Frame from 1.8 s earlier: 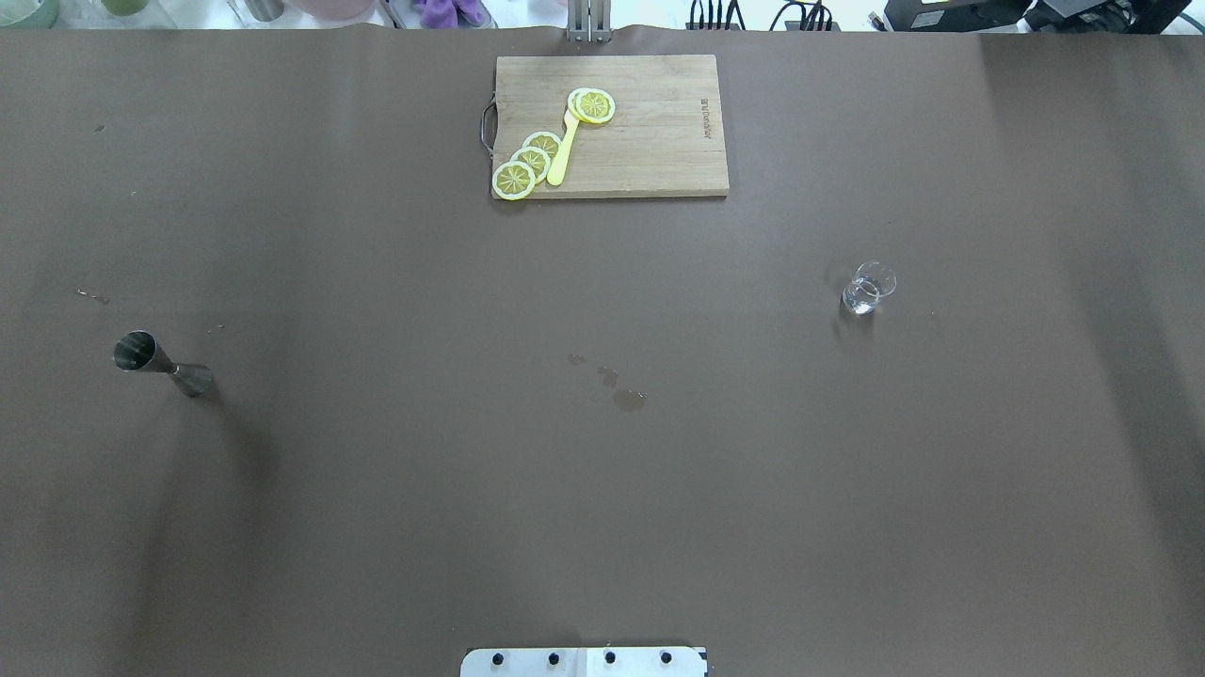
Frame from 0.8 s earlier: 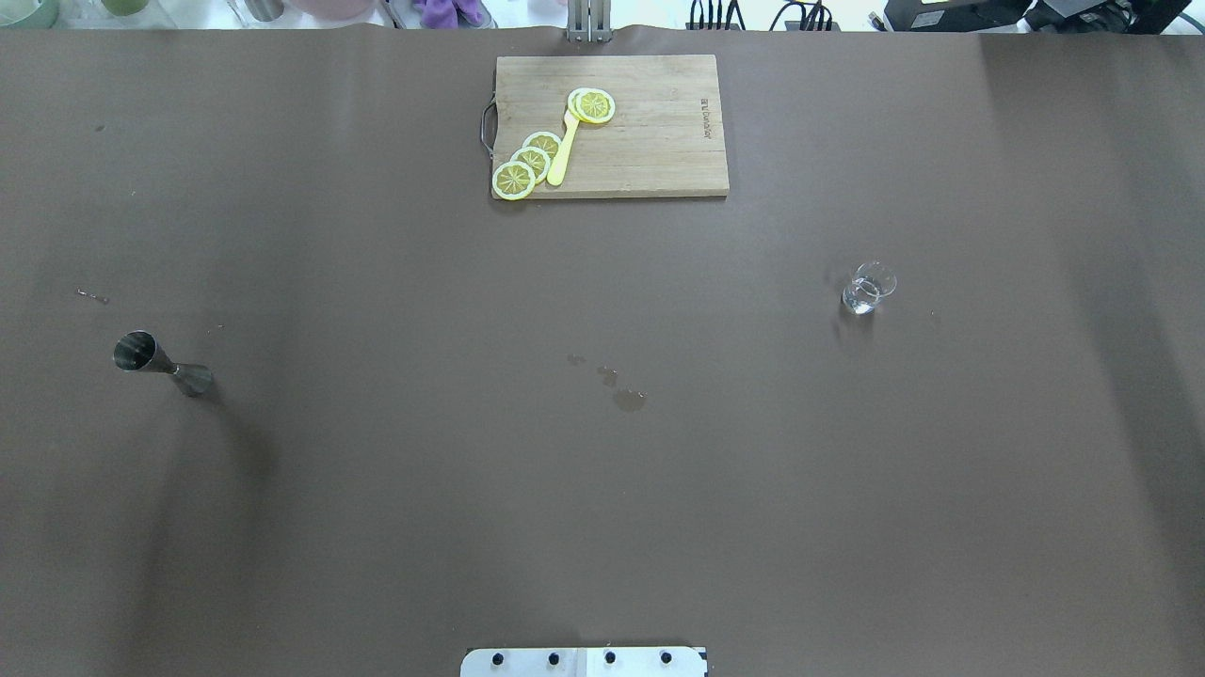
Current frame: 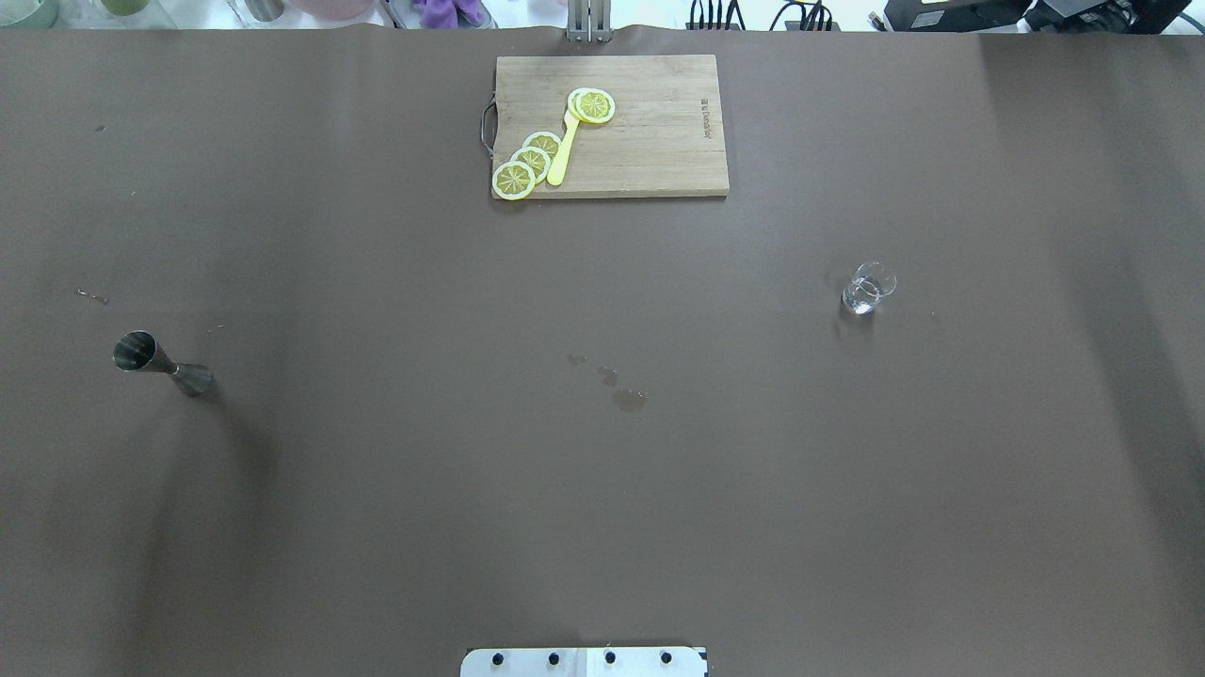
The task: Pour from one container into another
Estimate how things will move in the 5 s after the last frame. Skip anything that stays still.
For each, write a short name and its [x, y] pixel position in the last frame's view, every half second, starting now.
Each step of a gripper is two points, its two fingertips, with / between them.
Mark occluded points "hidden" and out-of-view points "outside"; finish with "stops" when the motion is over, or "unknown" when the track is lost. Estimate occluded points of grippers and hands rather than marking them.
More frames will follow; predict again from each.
robot's left gripper: outside outside outside outside outside outside outside outside/[64, 326] [21, 387]/[103, 346] [77, 450]/[154, 406] [97, 492]/[178, 455]
robot's right gripper: outside outside outside [1162, 238]/outside [1094, 222]/[1151, 196] [1048, 221]/[1097, 184] [1015, 232]/[1055, 188] [994, 249]/[1024, 199] [985, 274]/[1004, 222] [976, 270]/[993, 217] [969, 268]/[980, 211]

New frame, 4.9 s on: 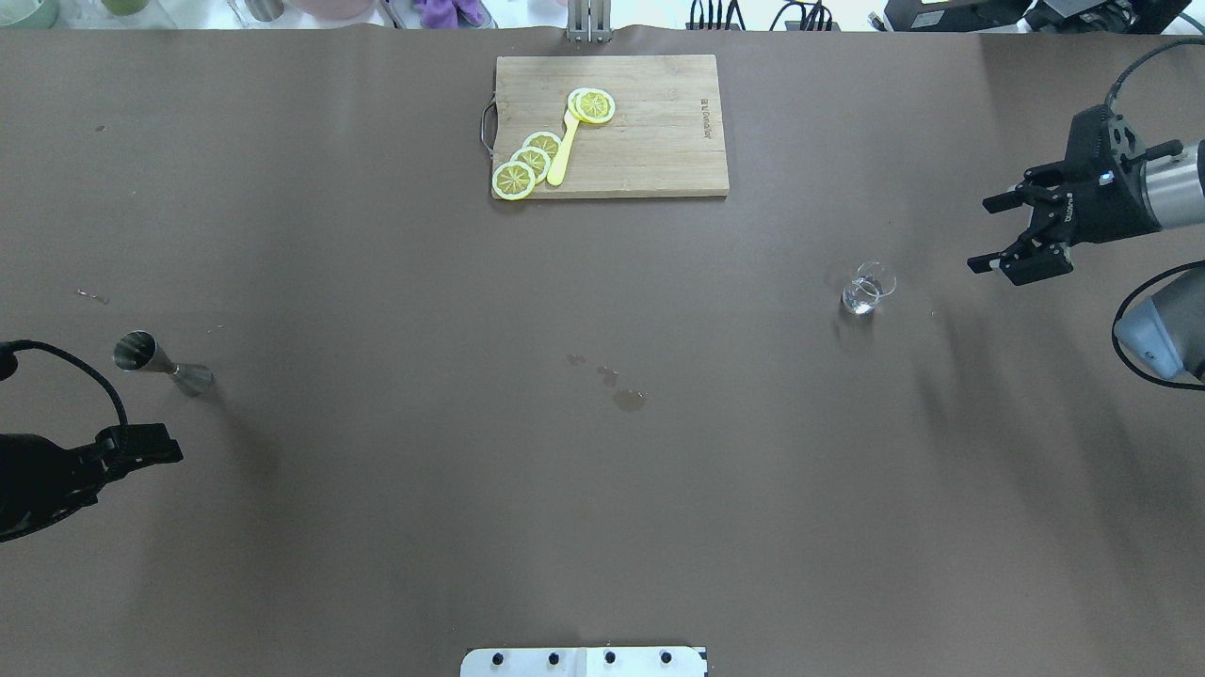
robot's left gripper: [96, 491]/[176, 452] [91, 468]/[175, 441] [101, 434]/[182, 415] [126, 409]/[202, 393] [132, 414]/[208, 403] [130, 403]/[206, 394] [127, 398]/[202, 391] [117, 384]/[193, 377] [123, 379]/[196, 370] [144, 369]/[208, 360] [136, 356]/[201, 346]
robot's right gripper: [969, 265]/[983, 210] [966, 290]/[971, 229] [961, 299]/[965, 242] [940, 307]/[949, 251] [910, 321]/[922, 267] [902, 325]/[916, 271] [893, 330]/[907, 277] [874, 327]/[888, 275] [866, 322]/[881, 271] [858, 320]/[873, 270] [853, 319]/[867, 269]

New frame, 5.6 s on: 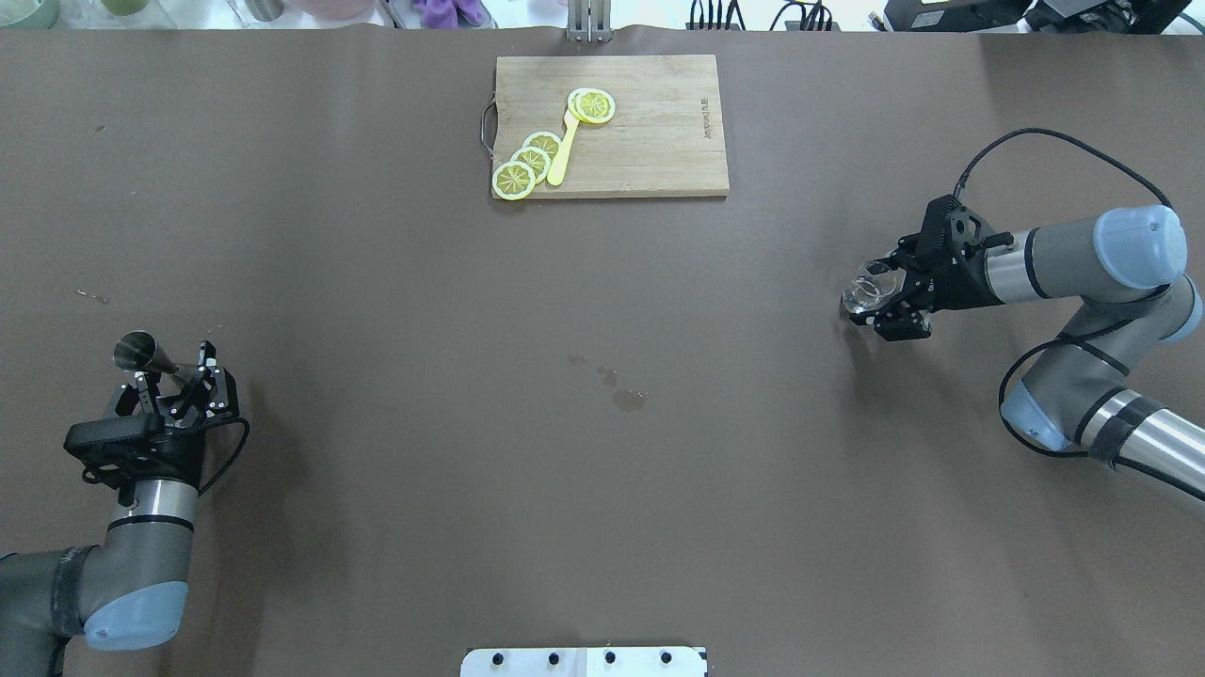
metal jigger: [162, 365] [161, 365] [160, 365] [157, 359] [159, 347] [177, 336] [229, 311] [330, 265] [411, 243] [485, 231] [522, 245]
small clear glass cup: [868, 288] [868, 288] [868, 288] [868, 288] [868, 288] [868, 288] [867, 285] [865, 277] [866, 268] [868, 258] [851, 234]
robot's left gripper: [158, 353]/[211, 346] [157, 352]/[203, 345] [155, 349]/[195, 343] [160, 341]/[183, 338] [158, 332]/[175, 330] [168, 325]/[186, 323] [220, 301]/[238, 301] [327, 257]/[344, 261] [439, 220]/[456, 227] [504, 226]/[520, 234] [525, 251]/[539, 261]
robot's right gripper: [852, 318]/[866, 270] [851, 314]/[863, 273] [850, 313]/[861, 275] [850, 312]/[860, 277] [849, 309]/[858, 277] [849, 308]/[858, 278] [848, 306]/[856, 277] [843, 297]/[851, 267] [846, 280]/[855, 249] [847, 281]/[851, 249] [830, 264]/[831, 228]

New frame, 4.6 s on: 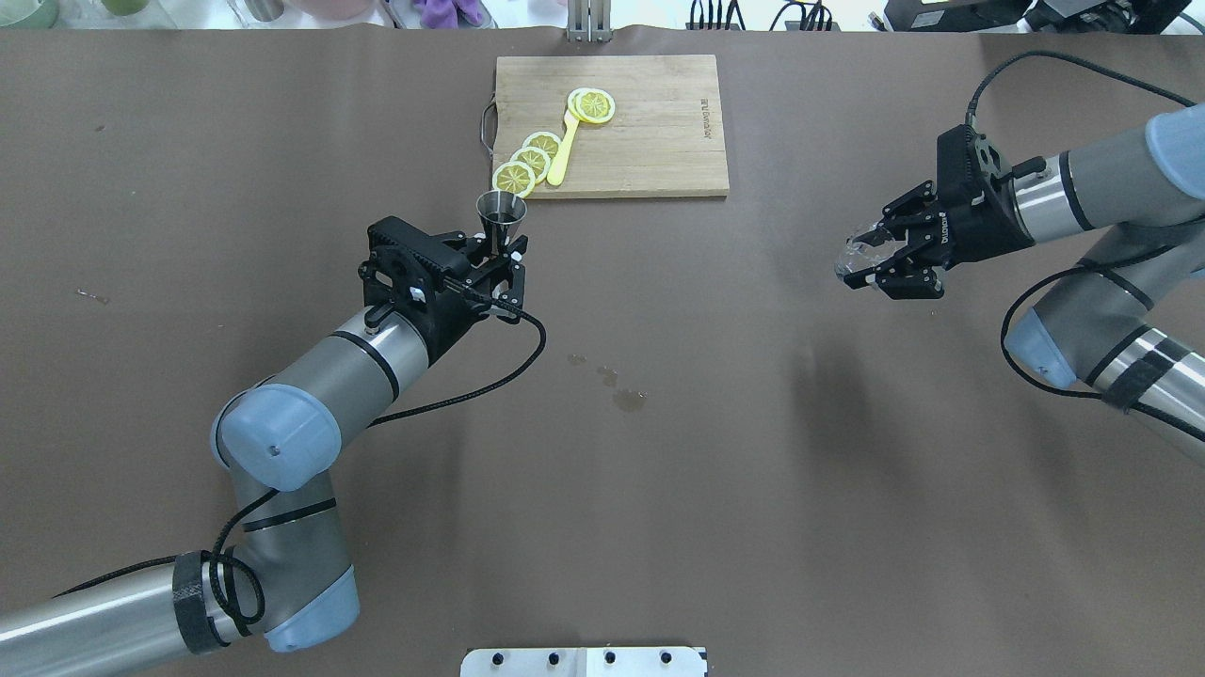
metal jigger: [503, 228] [529, 251] [562, 279] [579, 281] [584, 279] [590, 291] [596, 303] [606, 317] stops
small clear glass cup: [868, 256] [839, 228] [775, 210] [753, 208] [755, 211] [749, 212] [743, 213] [736, 219] [721, 238] [704, 258] [691, 265]
robot's left gripper: [510, 232]/[525, 241] [533, 258]/[547, 269] [567, 287]/[579, 300] [585, 287]/[597, 300] [590, 283]/[602, 295] [596, 281]/[608, 294] [608, 312]/[620, 324] [618, 326]/[629, 340] stops
robot's right gripper: [845, 280]/[848, 248] [818, 256]/[821, 219] [751, 241]/[762, 201] [735, 244]/[742, 203] [741, 251]/[745, 208] [747, 255]/[749, 212] [734, 255]/[733, 211] [732, 259]/[726, 215] [728, 274]/[718, 231] [710, 298]/[698, 254] [700, 301]/[689, 258]

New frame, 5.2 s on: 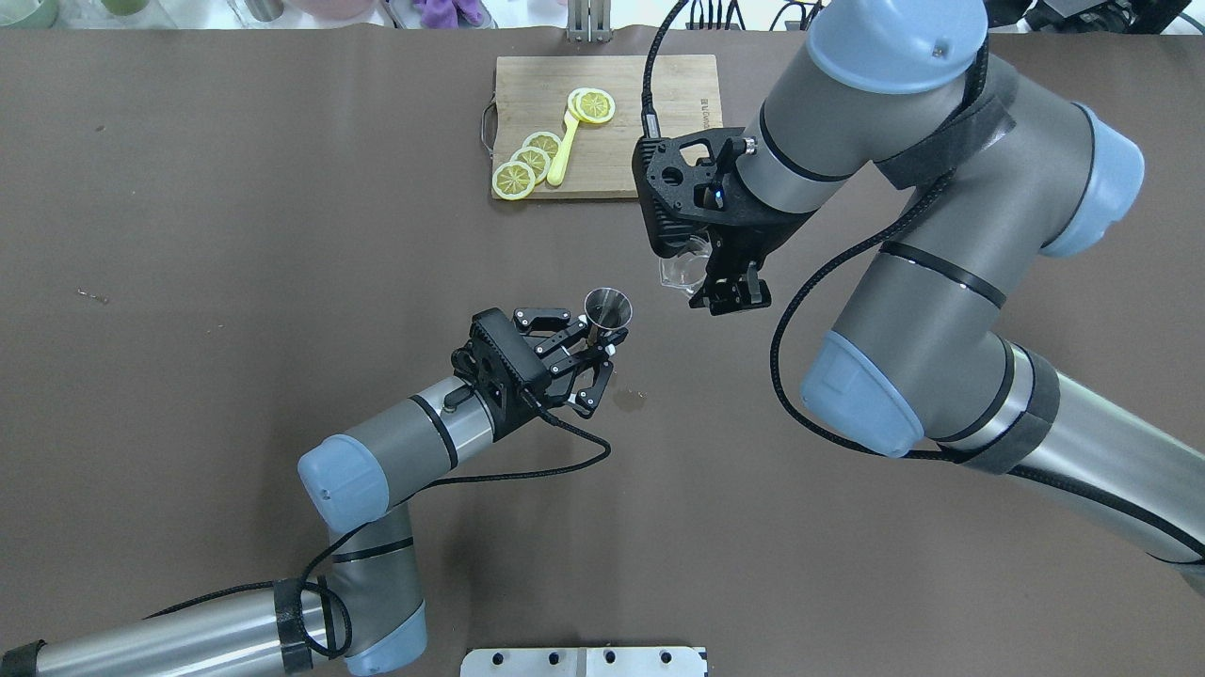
small clear glass cup: [687, 267] [679, 273] [672, 276] [664, 278] [655, 281] [653, 280] [646, 275] [643, 276] [640, 281] stops
robot's right gripper: [697, 303]/[685, 260] [692, 312]/[680, 269] [687, 310]/[676, 266] [681, 320]/[669, 276] [674, 320]/[663, 277] [677, 312]/[667, 268] [668, 305]/[660, 262] [668, 307]/[660, 262] [666, 310]/[658, 266] [670, 310]/[660, 266] [663, 303]/[652, 259]

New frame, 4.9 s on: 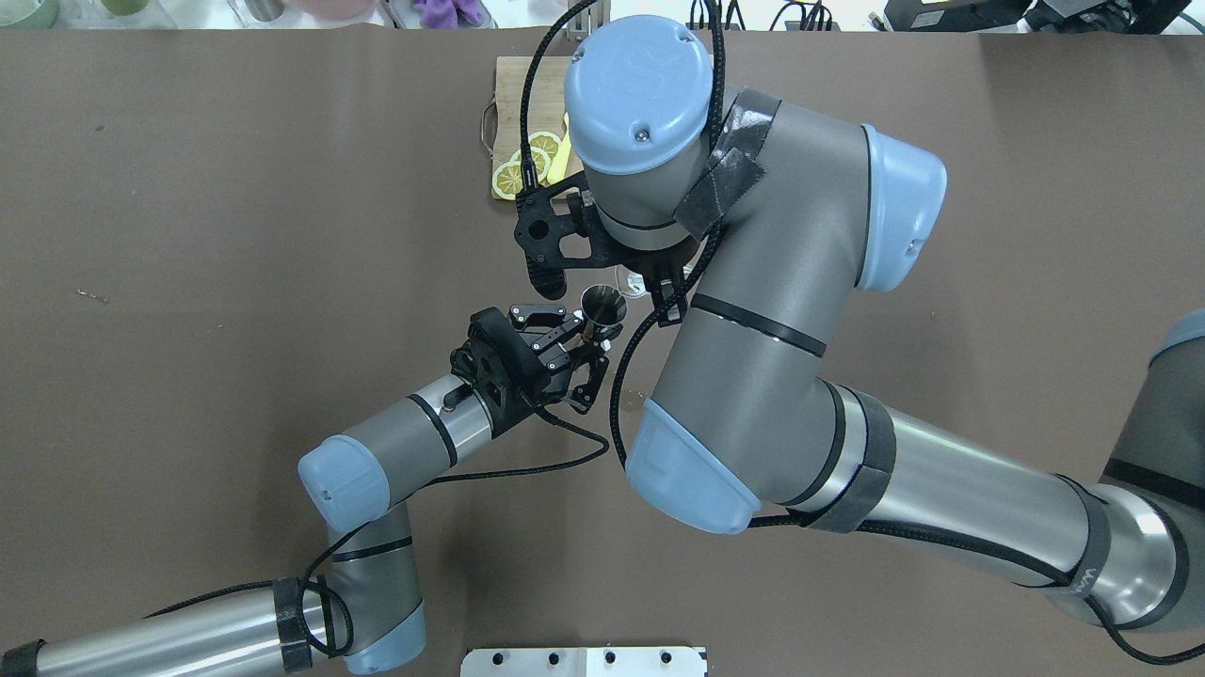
small clear glass cup: [635, 280] [628, 282] [628, 287] [625, 292] [622, 296] [620, 297] [618, 299] hidden hidden hidden hidden

